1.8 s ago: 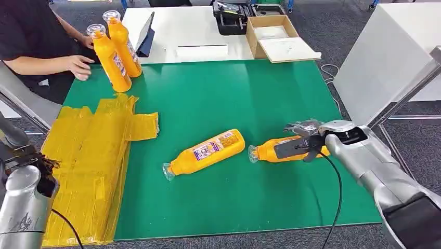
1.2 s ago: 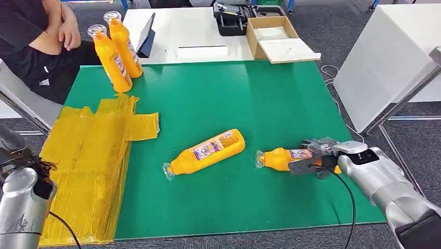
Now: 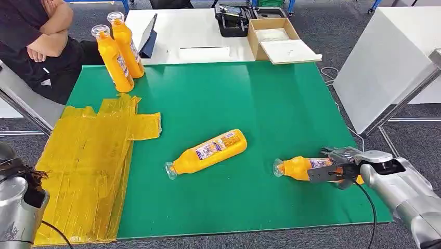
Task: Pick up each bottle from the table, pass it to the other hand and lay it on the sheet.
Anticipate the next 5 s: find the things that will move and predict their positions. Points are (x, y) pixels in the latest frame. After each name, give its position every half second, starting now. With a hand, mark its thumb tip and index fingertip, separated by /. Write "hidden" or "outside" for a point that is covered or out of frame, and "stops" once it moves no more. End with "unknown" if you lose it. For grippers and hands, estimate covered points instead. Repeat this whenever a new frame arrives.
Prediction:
orange juice bottle: (320, 170) (325, 173) (329, 175) (333, 183) (333, 181) (332, 178) (333, 180) (333, 181) (327, 196) (322, 183) (326, 191)
right robot hand: (340, 187)/(321, 151) (362, 189)/(341, 153) (373, 186)/(351, 153) (377, 179)/(360, 153) (370, 181)/(342, 147) (365, 180)/(336, 149) (366, 181)/(336, 151) (377, 204)/(347, 168) (378, 221)/(348, 182) (360, 216)/(337, 179) (373, 217)/(349, 176)
human hand on the left: (52, 3)/(45, 1) (51, 2)/(45, 1) (51, 2)/(45, 1) (51, 2)/(45, 1) (51, 2)/(45, 1) (51, 2)/(45, 1) (51, 2)/(45, 1) (51, 2)/(45, 1) (51, 2)/(45, 1) (45, 6)/(37, 5) (49, 3)/(42, 1)
human hand on the right: (28, 50)/(32, 59) (26, 50)/(30, 59) (25, 50)/(30, 59) (25, 50)/(30, 59) (25, 50)/(30, 59) (25, 50)/(30, 59) (25, 50)/(30, 59) (25, 50)/(30, 59) (26, 50)/(30, 59) (19, 58)/(23, 67) (23, 52)/(27, 62)

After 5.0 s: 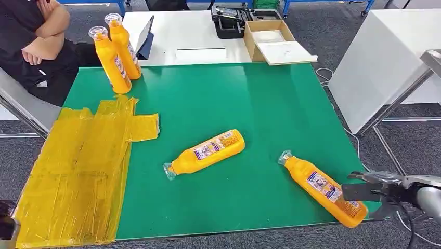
right robot hand: (373, 217)/(349, 176) (381, 233)/(345, 187) (350, 147)/(347, 115) (327, 160)/(323, 127) (304, 173)/(300, 138) (293, 183)/(289, 148) (299, 189)/(298, 154) (305, 194)/(308, 161) (312, 200)/(320, 166) (318, 206)/(332, 171) (324, 210)/(340, 177)

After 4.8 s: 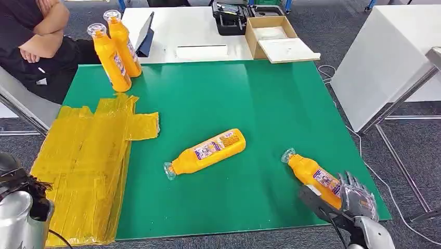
orange juice bottle: (330, 189) (330, 189) (329, 189) (328, 188) (324, 182) (295, 157) (236, 119) (192, 90) (205, 86) (218, 81) (219, 79)
left robot hand: outside outside outside outside outside (22, 119)/(27, 99) (56, 116)/(54, 100) (96, 113)/(86, 99) (123, 112)/(118, 95) (144, 110)/(144, 93) (149, 108)/(150, 94)
right robot hand: (322, 210)/(339, 175) (326, 212)/(342, 181) (329, 213)/(345, 187) (330, 213)/(345, 188) (327, 207)/(342, 183) (304, 183)/(317, 158) (255, 148)/(261, 115) (218, 121)/(218, 83) (229, 121)/(235, 79) (240, 120)/(251, 75) (240, 118)/(251, 73)

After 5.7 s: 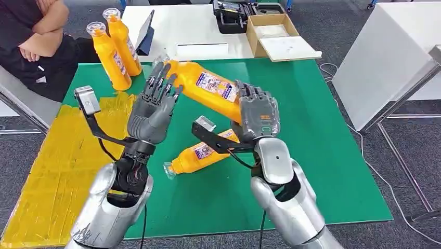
orange juice bottle: (207, 89) (207, 85) (253, 67) (262, 56) (249, 61) (221, 75) (220, 74) (236, 63) (239, 65) (226, 79) (221, 81)
left robot hand: (172, 98)/(182, 87) (183, 91)/(192, 80) (170, 85)/(174, 74) (187, 92)/(194, 78) (202, 95)/(207, 81) (214, 96)/(216, 84) (206, 91)/(205, 81) (185, 81)/(180, 76) (180, 75)/(171, 69) (188, 74)/(177, 63) (186, 74)/(173, 63)
right robot hand: (232, 124)/(238, 82) (231, 120)/(237, 78) (263, 109)/(283, 67) (259, 103)/(285, 67) (249, 107)/(272, 72) (234, 117)/(248, 82) (236, 116)/(248, 80) (250, 109)/(263, 71) (253, 110)/(266, 71) (242, 121)/(254, 80) (240, 124)/(249, 82)

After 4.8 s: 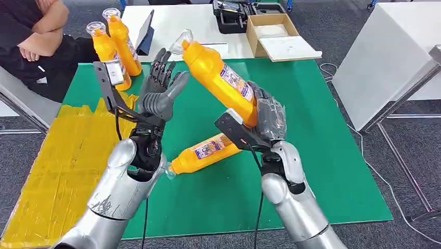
orange juice bottle: (222, 82) (219, 79) (217, 77) (213, 81) (209, 85) (195, 78) (183, 73) (176, 74) (168, 74) (166, 77) (126, 75)
left robot hand: (187, 73)/(174, 63) (185, 75)/(172, 64) (183, 76)/(170, 66) (186, 75)/(172, 66) (190, 73)/(174, 65) (194, 73)/(179, 66) (196, 72)/(181, 66) (189, 71)/(179, 63) (182, 69)/(177, 59) (180, 70)/(176, 60) (144, 71)/(134, 61)
right robot hand: (240, 124)/(249, 83) (240, 125)/(248, 82) (240, 126)/(247, 80) (234, 126)/(241, 83) (228, 126)/(236, 86) (217, 120)/(225, 78) (207, 116)/(214, 72) (199, 117)/(207, 74) (191, 118)/(199, 76) (189, 121)/(196, 78) (212, 124)/(221, 84)

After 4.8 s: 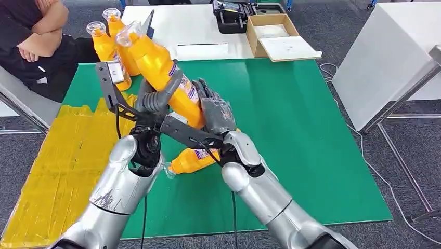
orange juice bottle: (165, 78) (68, 70) (98, 102) (114, 120) (121, 130) (128, 140) (129, 139) (120, 137) (95, 116) (52, 45) (99, 44)
left robot hand: (179, 72)/(174, 61) (90, 70)/(74, 61) (105, 109)/(105, 81) (114, 129)/(120, 97) (121, 136)/(125, 111) (127, 142)/(130, 125) (95, 111)/(97, 93) (65, 83)/(72, 64) (52, 69)/(62, 47) (49, 69)/(58, 47) (49, 65)/(59, 44)
right robot hand: (188, 125)/(194, 81) (247, 121)/(263, 87) (270, 124)/(278, 94) (275, 132)/(280, 102) (269, 143)/(274, 111) (263, 153)/(267, 120) (256, 147)/(262, 115) (252, 143)/(251, 114) (247, 149)/(236, 124) (230, 159)/(216, 134) (232, 163)/(218, 137)
human hand on the left: (48, 2)/(41, 1) (48, 2)/(41, 1) (48, 2)/(41, 1) (48, 4)/(40, 2) (48, 7)/(40, 4) (48, 10)/(40, 6) (72, 64)/(79, 70) (73, 95)/(79, 102) (69, 101)/(77, 110) (64, 65)/(77, 72) (103, 64)/(111, 70)
human hand on the right: (19, 48)/(23, 58) outside (19, 48)/(24, 58) (19, 50)/(24, 59) (19, 52)/(25, 61) (19, 55)/(25, 63) (60, 47)/(68, 47) (80, 46)/(88, 44) stops

